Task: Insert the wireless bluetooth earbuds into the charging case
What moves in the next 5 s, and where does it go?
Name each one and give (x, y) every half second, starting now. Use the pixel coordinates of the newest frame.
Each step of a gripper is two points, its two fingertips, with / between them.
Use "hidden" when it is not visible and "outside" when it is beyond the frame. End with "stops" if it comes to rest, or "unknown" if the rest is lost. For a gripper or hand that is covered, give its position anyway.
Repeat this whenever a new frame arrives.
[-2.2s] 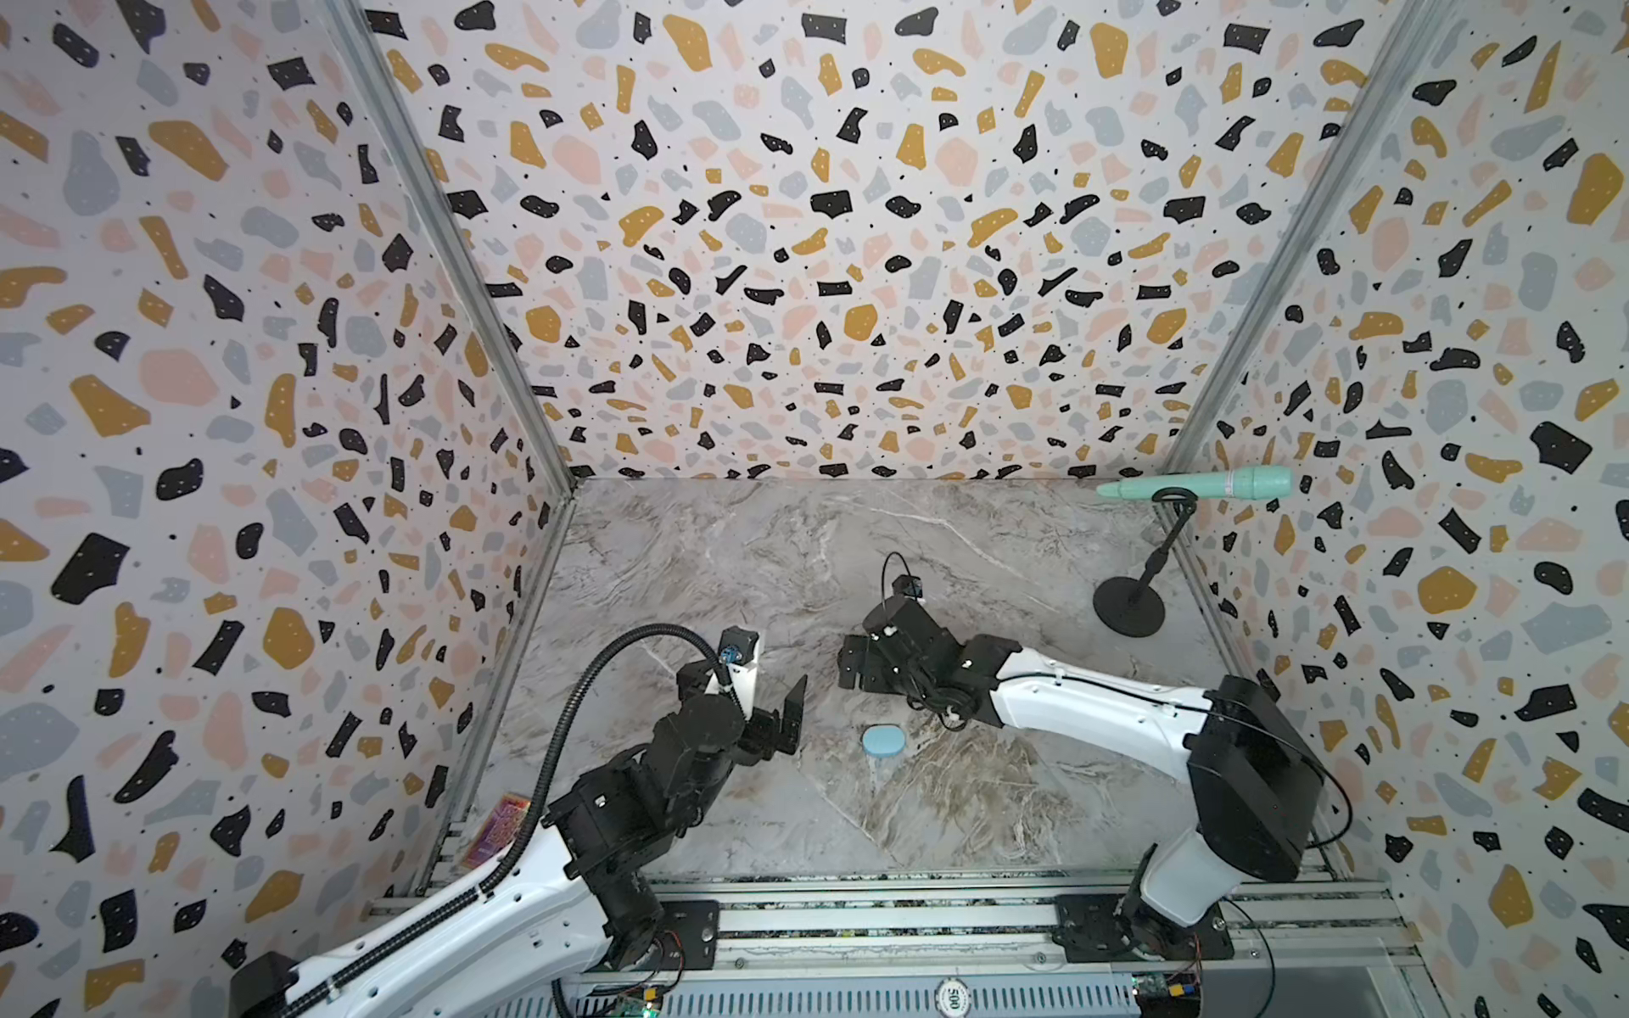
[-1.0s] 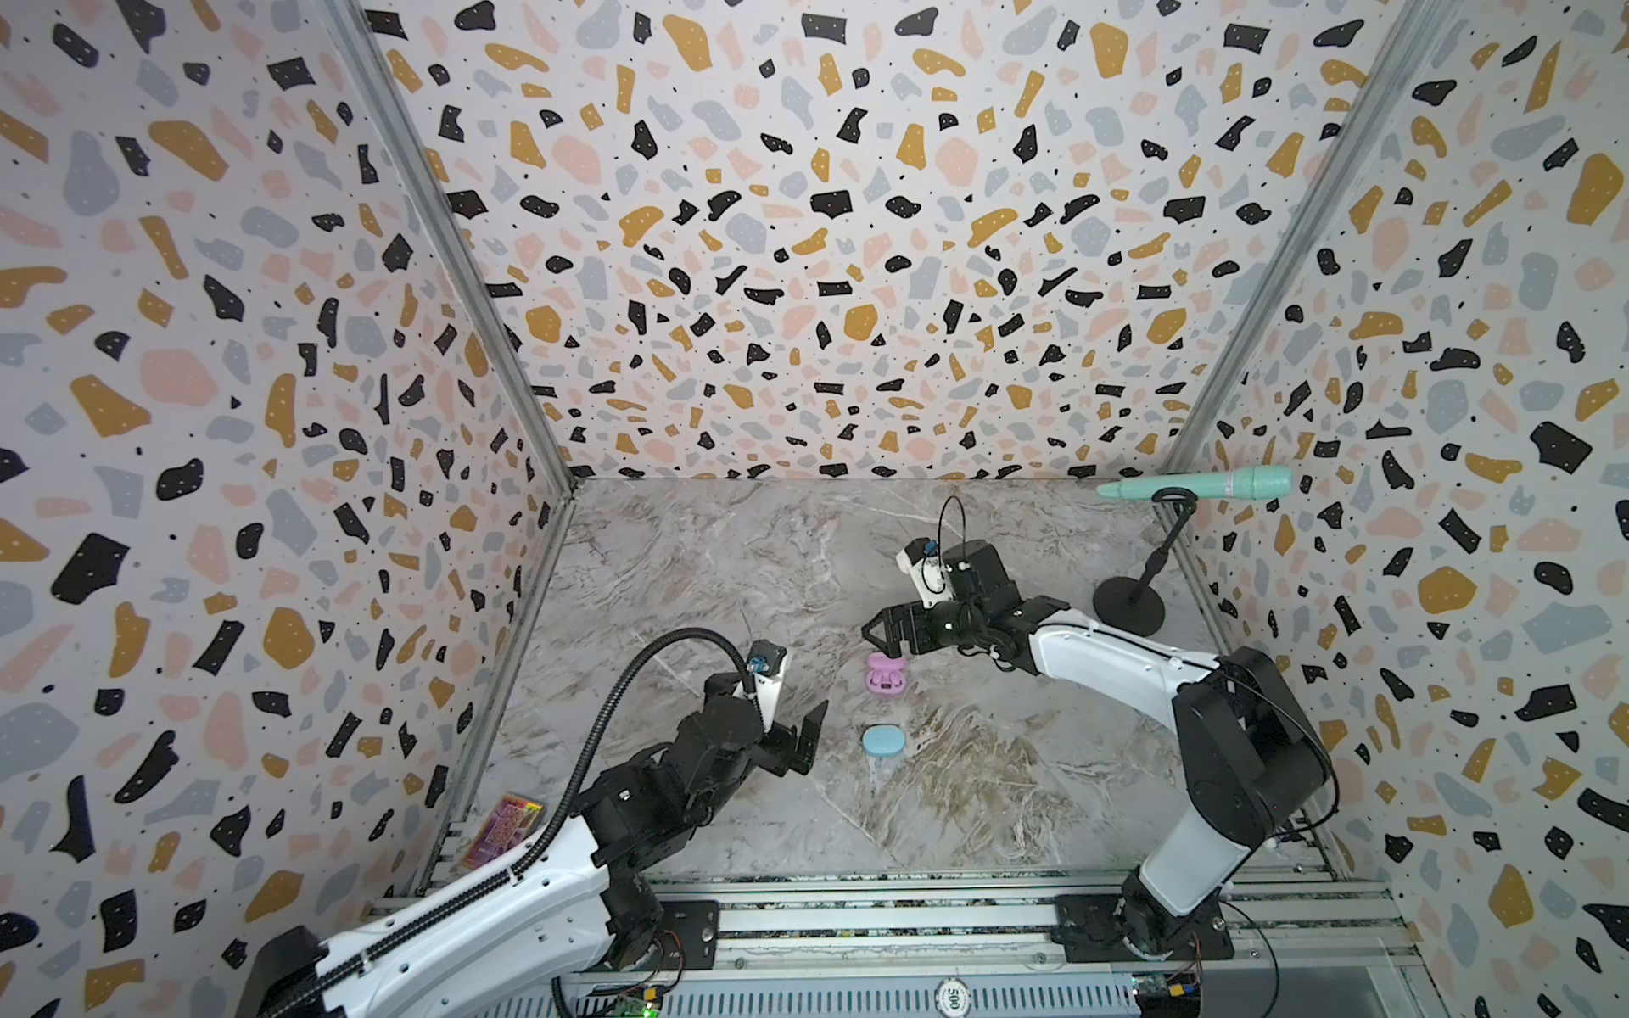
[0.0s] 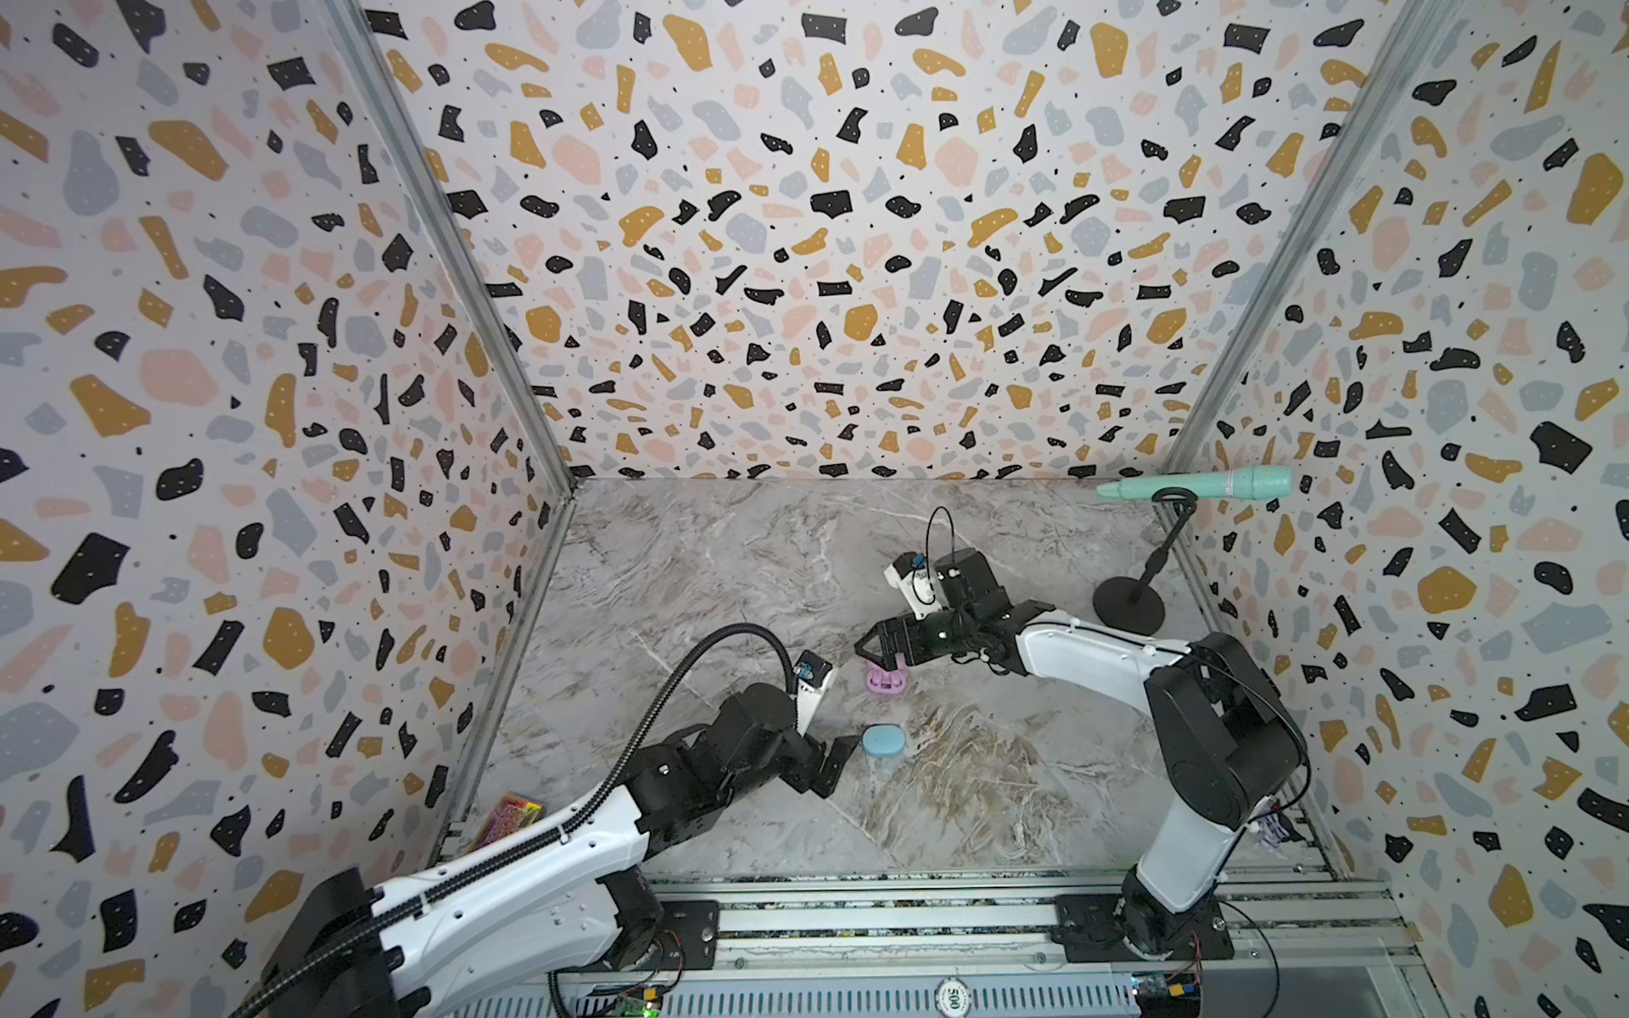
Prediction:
robot's left gripper: (801, 699)/(856, 738) (801, 698)/(856, 737) (800, 698)/(855, 736) (800, 698)/(855, 736) (800, 698)/(855, 736) (800, 697)/(855, 736) (800, 697)/(855, 736) (773, 678)/(835, 710) (708, 658)/(781, 665) (668, 649)/(745, 642) (654, 632)/(727, 623)
robot's right gripper: (857, 644)/(895, 634) (856, 653)/(893, 644) (855, 657)/(892, 647) (853, 660)/(890, 650) (852, 662)/(889, 651) (851, 669)/(888, 657) (854, 653)/(892, 638) (885, 613)/(929, 595) (932, 598)/(986, 579) (1056, 589)/(1122, 601) (1093, 621)/(1160, 639)

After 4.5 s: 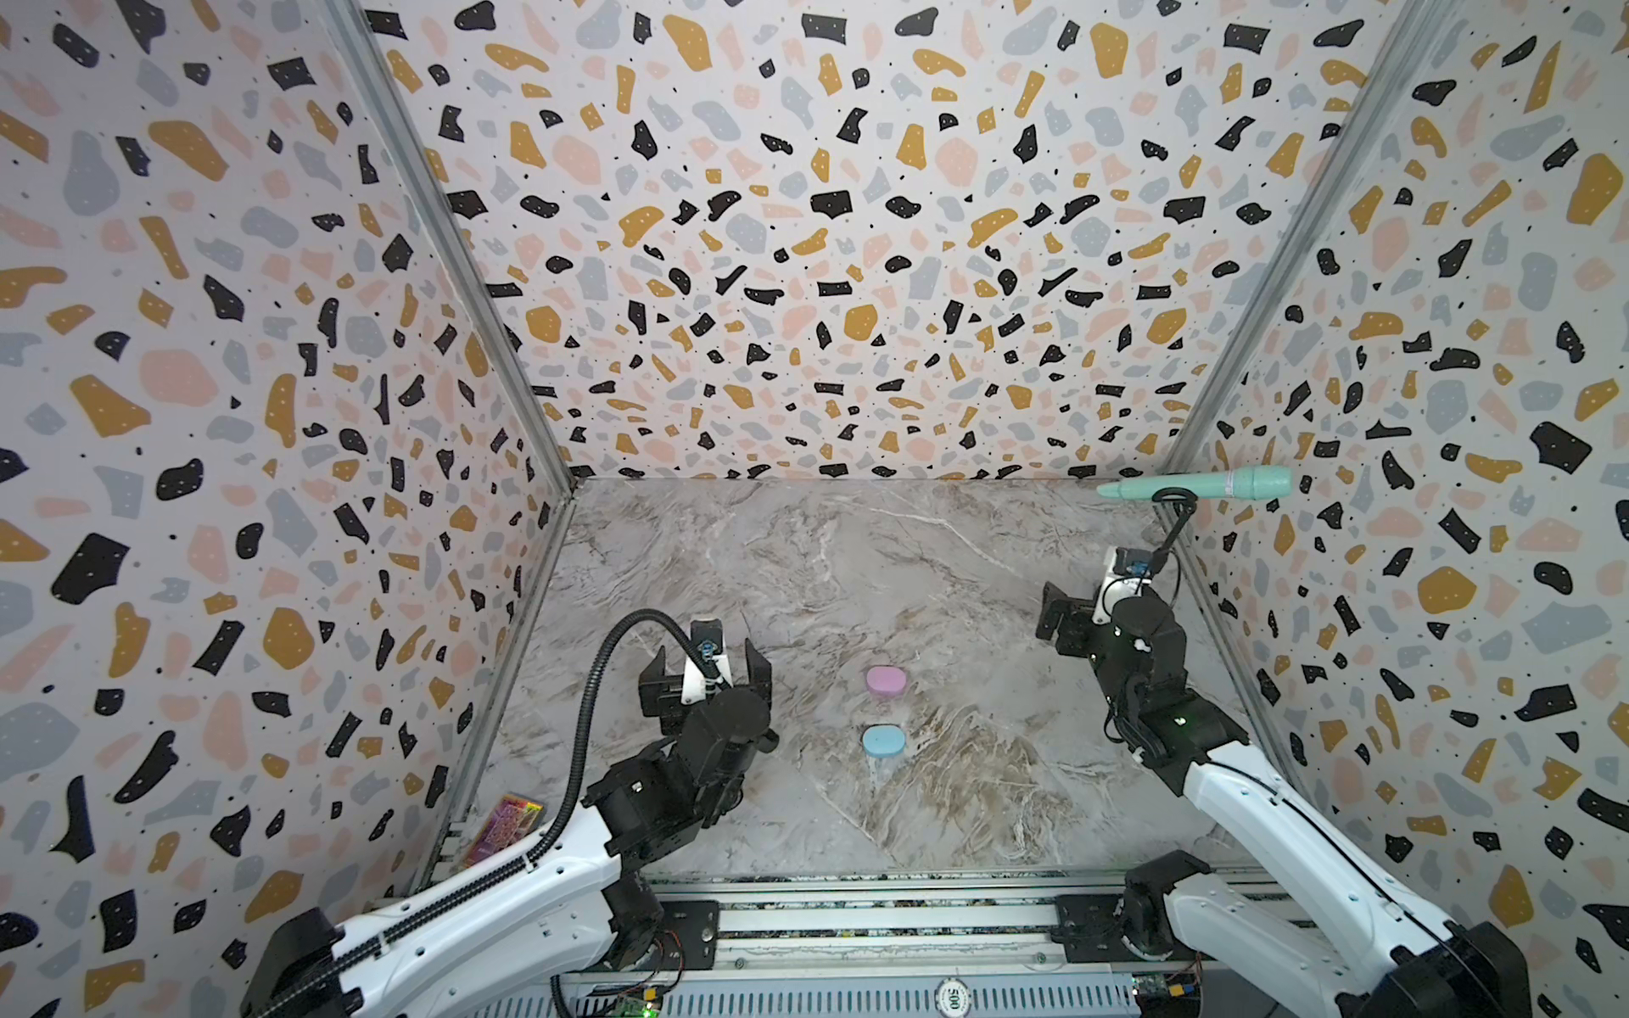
robot's left gripper: (668, 650)/(745, 643) (657, 632)/(731, 625) (616, 630)/(687, 615) (614, 629)/(682, 614) (617, 625)/(684, 612) (616, 628)/(683, 617) (608, 627)/(674, 614) (645, 610)/(688, 608) (614, 634)/(680, 623) (615, 638)/(682, 628) (595, 646)/(661, 626)
robot's right gripper: (1048, 586)/(1114, 596) (1092, 621)/(1159, 639) (1096, 622)/(1161, 638) (1075, 629)/(1138, 636) (1062, 623)/(1123, 625) stops

